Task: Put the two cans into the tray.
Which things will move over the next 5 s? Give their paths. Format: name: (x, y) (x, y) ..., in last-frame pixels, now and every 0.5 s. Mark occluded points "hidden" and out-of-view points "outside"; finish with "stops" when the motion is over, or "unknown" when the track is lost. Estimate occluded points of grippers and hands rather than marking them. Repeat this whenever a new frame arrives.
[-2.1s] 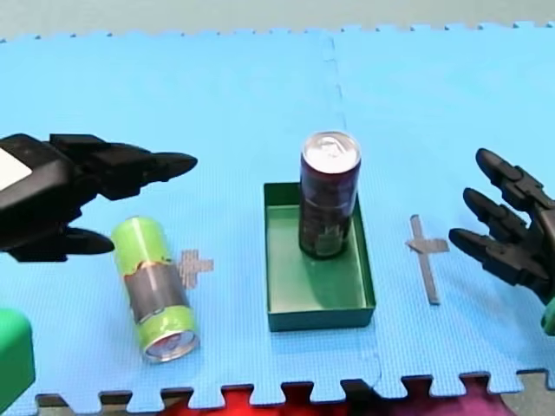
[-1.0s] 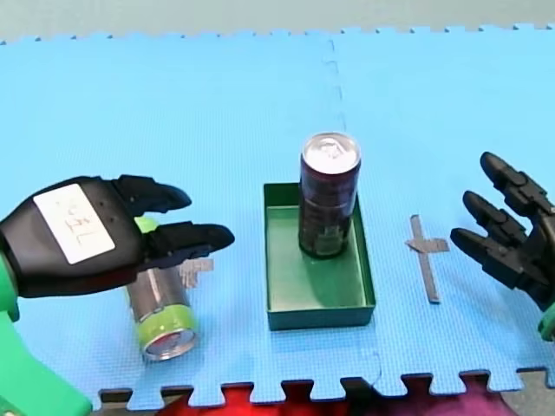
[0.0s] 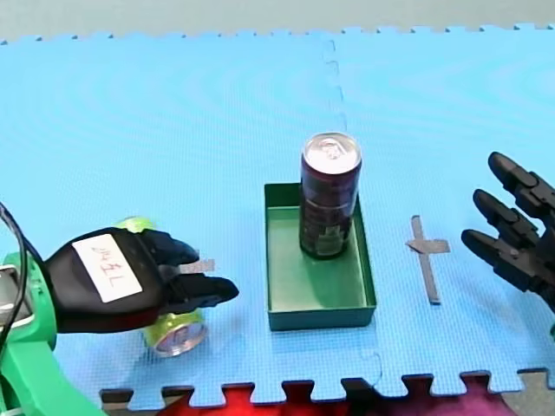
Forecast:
green can: (159, 286) (160, 284) (161, 280) (152, 287) (144, 296) (159, 296) (169, 296) (169, 296) (169, 296) (169, 288) (169, 279)
robot's left hand: (173, 308) (178, 314) (164, 291) (138, 285) (137, 283) (164, 297) (173, 301) (174, 303) (172, 304) (168, 288) (168, 283)
robot's right hand: (475, 212) (481, 210) (483, 207) (483, 205) (486, 204) (492, 201) (494, 199) (499, 196) stops

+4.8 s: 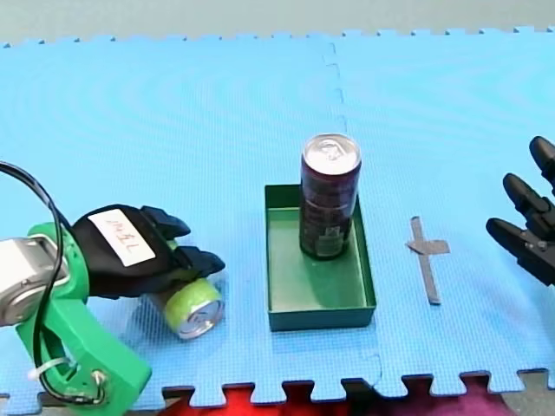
green can: (168, 279) (169, 278) (172, 280) (174, 280) (175, 280) (176, 281) (177, 282) (182, 281) (190, 280) stops
robot's left hand: (168, 284) (170, 284) (177, 290) (181, 292) (182, 296) (187, 300) (188, 299) (195, 295) (206, 291) (208, 292) (207, 264)

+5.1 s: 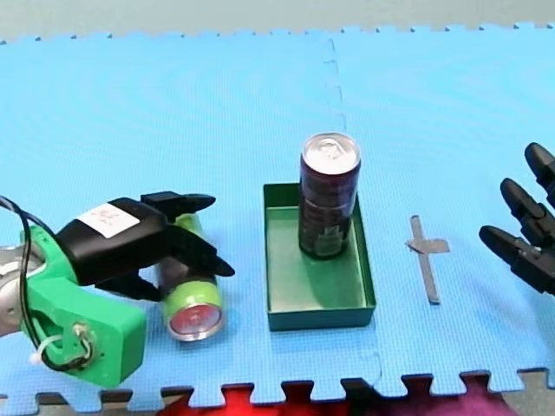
green can: (187, 277) (167, 252) (163, 248) (171, 244) (172, 217) (171, 192) (175, 165) (201, 149) (215, 178) stops
robot's left hand: (201, 250) (163, 202) (159, 199) (163, 204) (164, 182) (156, 160) (154, 139) (179, 138) (200, 166) (195, 173) (194, 169)
robot's right hand: (496, 203) (502, 199) (500, 201) (496, 202) (491, 204) (489, 207) (492, 209) (486, 204) (483, 208) (483, 212) (483, 213)

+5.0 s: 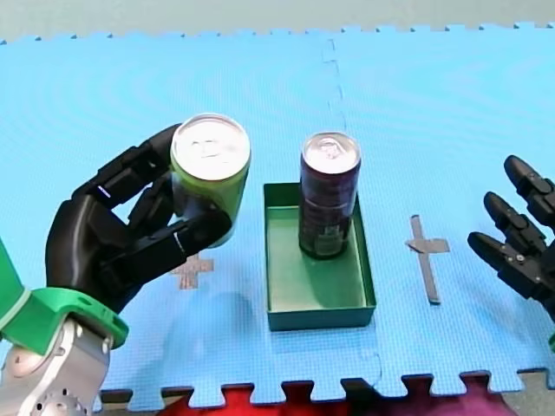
green can: (209, 180) (243, 183) (262, 191) (275, 198) (297, 214) (305, 220) (313, 224) (319, 228) (326, 237) (329, 240) (330, 241)
robot's left hand: (193, 169) (227, 171) (242, 178) (261, 185) (283, 202) (289, 205) (297, 209) (303, 212) (311, 223) (313, 226) (314, 227)

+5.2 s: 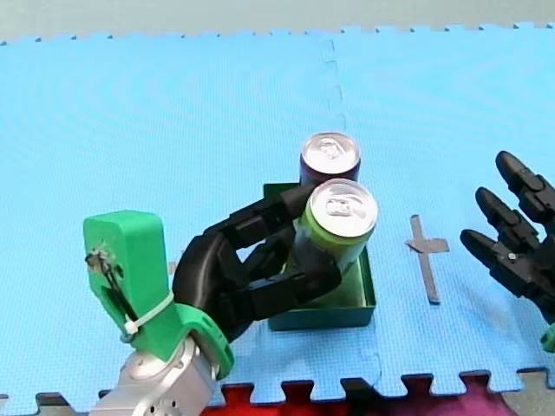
green can: (330, 242) (330, 242) (329, 243) (325, 245) (322, 246) (320, 245) (319, 245) (321, 245) (318, 243) (312, 240) (312, 238)
robot's left hand: (314, 227) (313, 227) (312, 225) (309, 228) (304, 227) (302, 227) (303, 226) (303, 225) (302, 225) (293, 221) (294, 220)

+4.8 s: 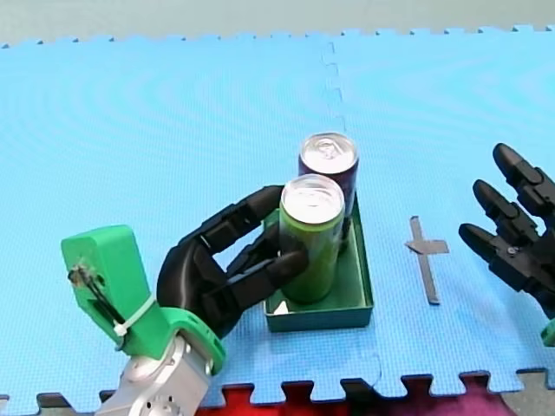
green can: (310, 238) (314, 238) (330, 244) (344, 249) (343, 247) stops
robot's left hand: (293, 220) (296, 220) (310, 224) (322, 241) (320, 236) (302, 217) (305, 218) (238, 218) (207, 218) (187, 228) (183, 231)
robot's right hand: (473, 203) (474, 201) (474, 202) (477, 202) (477, 201) (477, 202) (477, 203) (475, 204) (465, 205) (451, 204) (444, 207)

